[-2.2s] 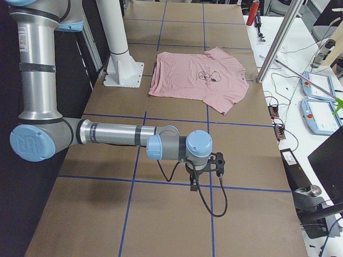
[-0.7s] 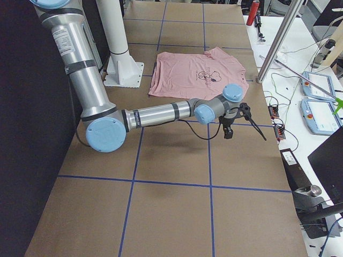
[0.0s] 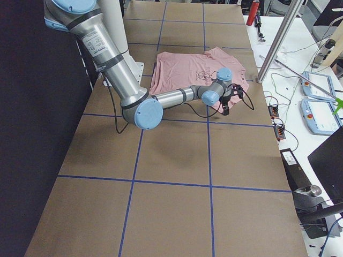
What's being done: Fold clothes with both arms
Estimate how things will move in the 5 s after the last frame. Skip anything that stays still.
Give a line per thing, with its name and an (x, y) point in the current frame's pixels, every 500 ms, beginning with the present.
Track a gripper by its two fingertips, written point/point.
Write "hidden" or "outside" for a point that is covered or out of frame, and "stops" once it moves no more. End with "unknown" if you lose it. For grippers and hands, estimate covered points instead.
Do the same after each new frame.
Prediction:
robot's left gripper: outside/(211, 2) outside/(212, 2) outside/(212, 2) outside/(212, 2) outside/(212, 2) outside/(212, 2) outside/(212, 2) outside/(212, 2) outside/(212, 3) (214, 14)/(213, 18) (215, 31)/(216, 36)
robot's right gripper: (222, 104)/(225, 115) (220, 106)/(223, 116) (221, 107)/(224, 117) (222, 111)/(223, 116) (223, 110)/(224, 111) (224, 99)/(224, 99) (220, 83)/(220, 83) (222, 79)/(222, 80) (220, 76)/(222, 81) (214, 69)/(215, 79) (212, 76)/(213, 87)

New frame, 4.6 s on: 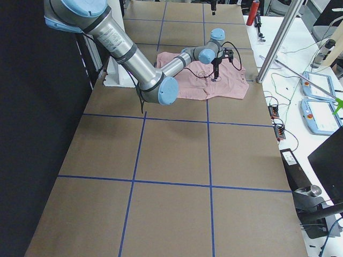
robot's left gripper: (214, 17)/(214, 21) (215, 33)/(217, 38) (216, 43)/(218, 49) (215, 46)/(217, 52) (215, 47)/(217, 52) (217, 50)/(217, 51) (219, 50)/(219, 50) (219, 62)/(219, 62) (217, 65)/(218, 67) (210, 58)/(213, 62) (197, 45)/(199, 49)
robot's right gripper: (213, 69)/(214, 79) (212, 78)/(213, 88) (210, 84)/(211, 95) (210, 85)/(211, 96) (210, 85)/(211, 96) (210, 85)/(211, 96) (209, 87)/(210, 98) (209, 88)/(210, 99) (209, 88)/(210, 99) (201, 87)/(202, 98) (180, 83)/(177, 94)

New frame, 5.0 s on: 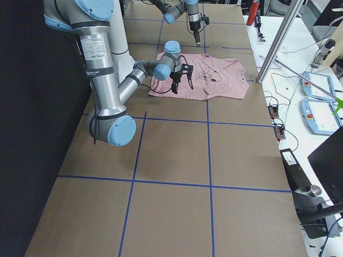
robot's left gripper: (198, 45)/(199, 49) (191, 37)/(192, 41) (191, 37)/(191, 41) (191, 37)/(191, 41) (191, 37)/(191, 41) (190, 37)/(191, 41) (177, 40)/(180, 44) (163, 48)/(168, 53) (158, 52)/(162, 58) (158, 54)/(161, 58) (160, 57)/(160, 57)
robot's right gripper: (181, 83)/(178, 94) (158, 82)/(154, 92) (152, 88)/(148, 98) (152, 88)/(148, 97) (153, 92)/(151, 95) (152, 93)/(152, 93) (154, 88)/(154, 88) (155, 87)/(155, 87) stops

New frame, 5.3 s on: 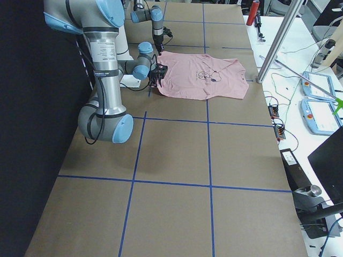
pink t-shirt: (199, 77) (193, 77) (186, 77) (183, 78) (188, 80) (194, 80) (197, 79) (200, 79) stops
robot's left gripper: (160, 56)/(160, 56) (157, 50)/(157, 50) (147, 44)/(147, 44) (145, 44)/(145, 44) (166, 44)/(166, 44) (185, 46)/(185, 46) (202, 49)/(202, 49) (212, 51)/(212, 51) (214, 53)/(214, 53) stops
robot's right gripper: (156, 87)/(156, 87) (150, 83)/(150, 84) (134, 76)/(134, 77) (141, 77)/(140, 77) (166, 84)/(166, 84) (188, 86)/(188, 86) (206, 90)/(206, 91) (217, 96)/(217, 97) (218, 95)/(218, 96) (219, 95)/(219, 96) (220, 92)/(218, 99)

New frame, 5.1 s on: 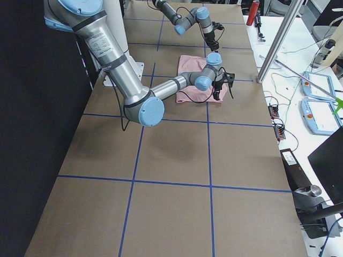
pink t-shirt: (201, 79) (201, 79) (201, 79) (201, 79) (201, 79) (201, 79) (195, 81) (187, 84) (178, 87) (176, 88) (174, 88)
robot's left gripper: (212, 52)/(216, 54) (211, 50)/(217, 53) (211, 49)/(217, 52) (210, 49)/(217, 51) (210, 49)/(216, 51) (210, 49)/(216, 51) (210, 49)/(216, 51) (210, 48)/(216, 51) (209, 48)/(216, 51) (204, 50)/(210, 53) (182, 53)/(189, 57)
robot's right gripper: (220, 89)/(217, 99) (206, 84)/(203, 95) (186, 91)/(182, 101) (182, 94)/(179, 104) (182, 95)/(179, 104) (182, 98)/(180, 103) (183, 99)/(182, 99) (171, 97)/(170, 97) (144, 94)/(144, 94) (136, 87)/(135, 90) (152, 76)/(148, 87)

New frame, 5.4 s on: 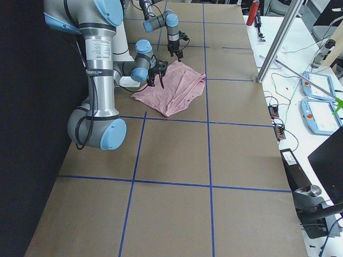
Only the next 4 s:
pink t-shirt: (172, 88) (172, 88) (173, 88) (173, 87) (174, 86) (179, 84) (187, 82) (195, 80) (196, 81)
robot's left gripper: (172, 58)/(179, 63) (170, 60)/(177, 65) (172, 61)/(177, 65) (175, 63)/(176, 64) (178, 62)/(178, 62) (192, 59)/(192, 59) (211, 60)/(211, 60) (223, 63)/(223, 63) (225, 61)/(227, 62)

